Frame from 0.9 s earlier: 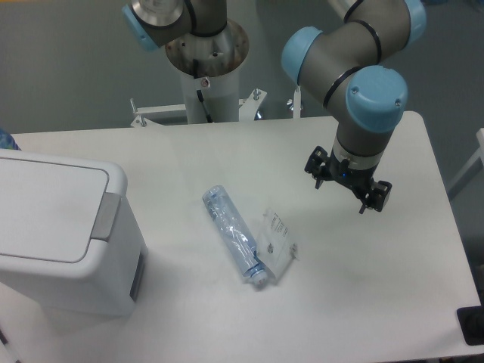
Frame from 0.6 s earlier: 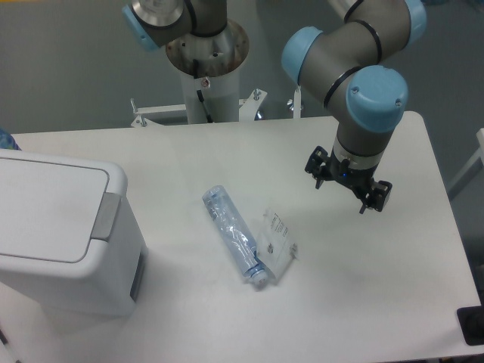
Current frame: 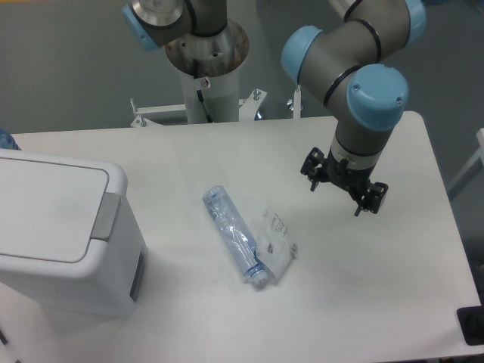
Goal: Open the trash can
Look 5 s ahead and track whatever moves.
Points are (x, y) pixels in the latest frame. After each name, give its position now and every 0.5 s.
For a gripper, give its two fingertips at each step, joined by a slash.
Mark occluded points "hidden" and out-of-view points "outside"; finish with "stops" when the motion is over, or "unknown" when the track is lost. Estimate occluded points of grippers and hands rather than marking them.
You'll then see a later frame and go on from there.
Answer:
gripper: (359, 209)/(318, 187) (348, 215)/(304, 197) (314, 232)/(264, 224) (265, 235)/(210, 225) (213, 242)/(154, 229) (174, 233)/(117, 217) (171, 234)/(115, 219) (166, 235)/(110, 219) (166, 237)/(111, 221) (167, 237)/(111, 221) (175, 237)/(118, 221)

